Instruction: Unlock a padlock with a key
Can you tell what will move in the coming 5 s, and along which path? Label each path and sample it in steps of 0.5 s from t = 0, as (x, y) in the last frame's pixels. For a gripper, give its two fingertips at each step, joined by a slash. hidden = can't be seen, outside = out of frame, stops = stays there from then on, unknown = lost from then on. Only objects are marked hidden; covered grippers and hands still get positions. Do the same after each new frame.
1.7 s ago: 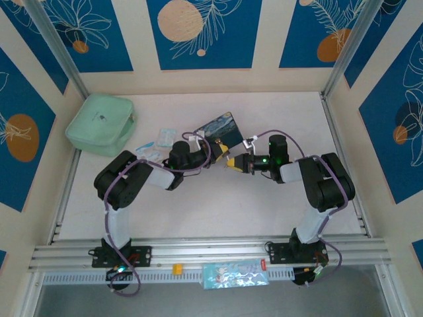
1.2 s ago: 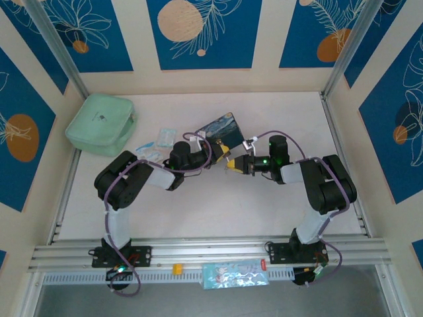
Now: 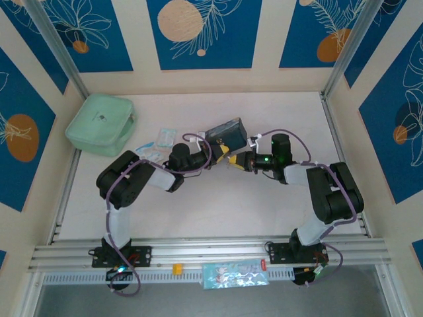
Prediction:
blue Starry Night tin box: (225, 137) (223, 135) (220, 133) (220, 132) (221, 131) (223, 130) (227, 131) (215, 124) (220, 128) stops
small dark padlock: (225, 153) (225, 151) (224, 149) (224, 148) (225, 148) (226, 148) (229, 149) (219, 138) (222, 141) stops
silver keys on a ring: (229, 162) (229, 160) (229, 157) (229, 156) (231, 156) (233, 156) (236, 158) (227, 146) (229, 150) stops
left gripper: (229, 149)/(224, 155) (228, 148)/(224, 153) (228, 146)/(224, 151) (228, 145)/(224, 151) (229, 145)/(224, 151) (230, 145)/(225, 151) (232, 146)/(227, 152) (221, 135)/(217, 141) (225, 138)/(221, 144) stops
right gripper: (229, 158)/(229, 161) (229, 156)/(229, 159) (229, 154)/(229, 157) (229, 153)/(229, 156) (231, 153)/(231, 155) (233, 153)/(233, 156) (236, 155)/(236, 158) (243, 160)/(243, 164) (235, 149)/(235, 153) (230, 147)/(230, 151) (229, 145)/(229, 148)

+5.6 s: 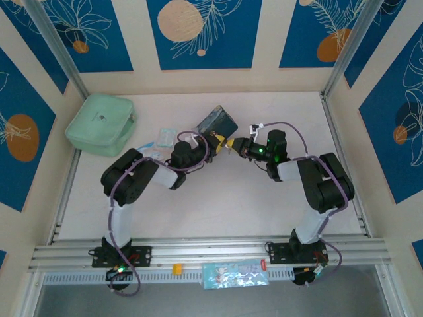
blue Starry Night tin box: (217, 126) (220, 127) (224, 128) (224, 129) (224, 128) (224, 126) (222, 119) (221, 117) (223, 125) (221, 129) (219, 134)
small dark padlock: (221, 141) (224, 144) (228, 146) (228, 146) (228, 145) (227, 142) (225, 135) (224, 134) (225, 142) (223, 148) (221, 154)
left gripper: (224, 139)/(220, 144) (228, 141)/(223, 146) (231, 142)/(226, 148) (231, 142)/(227, 148) (231, 142)/(226, 148) (230, 139)/(225, 145) (228, 133)/(223, 138) (227, 132)/(223, 137) (228, 140)/(223, 145) (226, 145)/(222, 150) (224, 150)/(220, 156)
right gripper: (227, 143)/(227, 145) (230, 145)/(231, 148) (234, 148)/(235, 150) (234, 148)/(234, 150) (232, 147)/(232, 149) (231, 144)/(230, 146) (230, 138)/(228, 141) (231, 136)/(229, 142) (231, 141)/(230, 151) (225, 148)/(226, 156) (220, 154)/(222, 161)

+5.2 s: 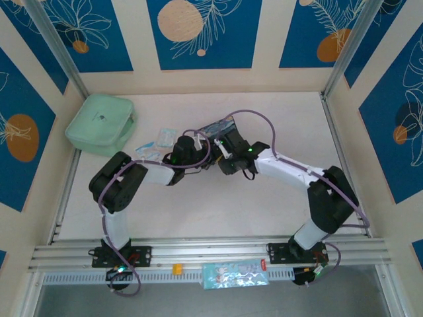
blue Starry Night tin box: (219, 135) (219, 135) (219, 135) (218, 138) (217, 141) (215, 143) (214, 143) (213, 144) (212, 144) (212, 142) (212, 141)
left gripper: (223, 153)/(219, 158) (223, 152)/(219, 158) (223, 152)/(219, 157) (224, 155)/(220, 160) (224, 157)/(221, 163) (216, 155)/(213, 161) (202, 150)/(200, 157) (192, 148)/(190, 154) (190, 147)/(188, 153) (190, 141)/(188, 147) (188, 138)/(186, 144)
right gripper: (217, 157)/(221, 163) (218, 155)/(222, 163) (219, 154)/(224, 162) (225, 151)/(229, 161) (231, 148)/(233, 159) (226, 151)/(228, 162) (213, 158)/(217, 169) (205, 164)/(211, 174) (205, 165)/(214, 174) (211, 159)/(220, 167) (209, 159)/(217, 167)

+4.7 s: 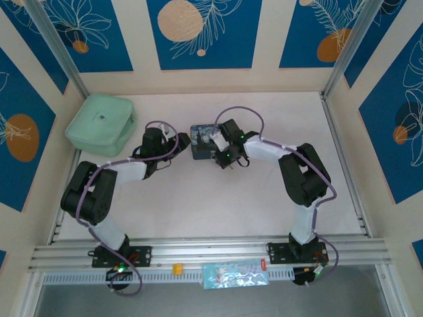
blue Starry Night tin box: (212, 141) (212, 140) (210, 137) (210, 137) (206, 136) (200, 134) (198, 134) (196, 135) (194, 136) (195, 135) (199, 135)
silver keys on a ring: (229, 164) hidden hidden hidden (220, 163) (219, 160) (219, 160) hidden hidden (211, 160) (213, 162)
left gripper: (190, 139)/(188, 145) (186, 137)/(184, 143) (186, 136)/(184, 142) (190, 132)/(188, 137) (191, 130)/(189, 136) (189, 133)/(187, 138) (188, 134)/(186, 140) (187, 138)/(185, 143) (192, 148)/(196, 156) (196, 143)/(205, 158) (200, 146)/(204, 154)
right gripper: (213, 157)/(222, 164) (206, 160)/(214, 168) (206, 159)/(214, 166) (208, 156)/(216, 163) (207, 153)/(215, 159) (204, 151)/(211, 157) (203, 150)/(211, 155) (202, 151)/(210, 155) stops

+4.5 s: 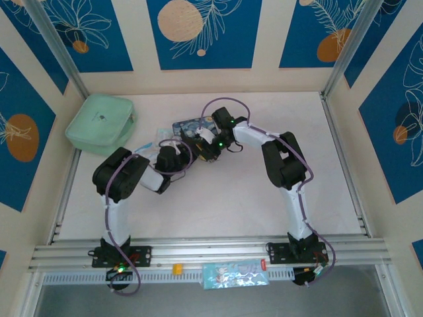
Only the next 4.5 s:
blue Starry Night tin box: (195, 135) (199, 135) (198, 135) (195, 134) (200, 135) (209, 135) stops
small dark padlock: hidden hidden (204, 155) (199, 155) (197, 155) (195, 159) (195, 171) (196, 174) stops
silver keys on a ring: (211, 160) (213, 162) (213, 162) (209, 161) (206, 161) (205, 164) (202, 177) (204, 182) stops
left gripper: (196, 143)/(205, 158) (200, 146)/(204, 154) (198, 148)/(200, 153) (194, 149)/(195, 153) (191, 150)/(192, 154) (189, 154)/(190, 159) (191, 164)/(190, 169) (193, 163)/(190, 171) (181, 157)/(178, 169) (155, 160)/(154, 173)
right gripper: (202, 152)/(208, 157) (202, 152)/(209, 158) (203, 138)/(207, 147) (202, 123)/(204, 132) (210, 127)/(211, 136) (219, 125)/(220, 134) (227, 131)/(228, 140) (244, 145)/(244, 155) (261, 150)/(261, 160) (265, 152)/(264, 162)

